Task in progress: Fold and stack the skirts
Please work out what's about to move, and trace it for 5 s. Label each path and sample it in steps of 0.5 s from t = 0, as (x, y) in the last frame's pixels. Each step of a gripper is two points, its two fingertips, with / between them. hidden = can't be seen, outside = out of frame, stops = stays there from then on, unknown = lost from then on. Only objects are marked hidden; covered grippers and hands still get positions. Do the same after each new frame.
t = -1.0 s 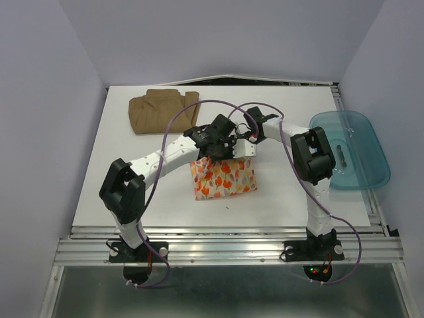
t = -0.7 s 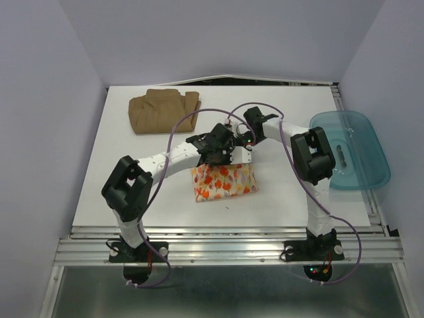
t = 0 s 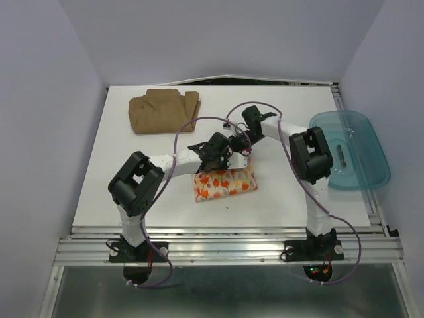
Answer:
orange floral skirt: (225, 179) (226, 177) (225, 174) (225, 174) (227, 171) (230, 166) (233, 164) (232, 164) (231, 163) (227, 159) (226, 156)
robot's left gripper: (217, 162)/(217, 162) (217, 161)/(217, 164) (218, 132)/(219, 141) (210, 142)/(216, 149) (205, 165)/(209, 165) (197, 135)/(210, 139) (149, 117)/(168, 115) (151, 144)/(169, 138) (158, 159)/(175, 153) (184, 171)/(197, 167) (201, 166)/(211, 162)
robot's right gripper: (231, 166)/(232, 165) (235, 150)/(240, 148) (258, 128)/(266, 126) (239, 143)/(245, 140) (236, 170)/(242, 170) (241, 151)/(249, 151) (201, 147)/(212, 143) (200, 157)/(211, 153) (205, 155)/(205, 155) (206, 139)/(206, 139) (204, 137)/(204, 137)

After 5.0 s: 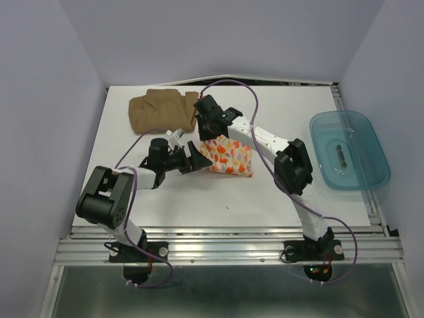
orange floral skirt: (226, 156) (226, 156) (225, 152) (219, 135) (210, 116) (193, 104) (183, 101) (172, 105) (165, 105) (158, 105) (158, 105)
robot's left gripper: (201, 166)/(211, 162) (203, 166)/(213, 160) (212, 159)/(218, 154) (212, 141)/(212, 141) (201, 114)/(201, 114) (182, 102)/(182, 102) (170, 97)/(170, 97) (159, 107)/(159, 107) (143, 112)/(154, 112) (114, 100)/(133, 99) (98, 93)/(122, 95)
robot's right gripper: (204, 137)/(204, 137) (204, 138)/(204, 138) (205, 134)/(205, 134) (207, 123)/(226, 122) (252, 113)/(273, 113) (247, 122)/(267, 121) (246, 122)/(266, 121) (245, 123)/(265, 122) (245, 123)/(265, 122) (254, 119)/(274, 118) (283, 122)/(304, 122)

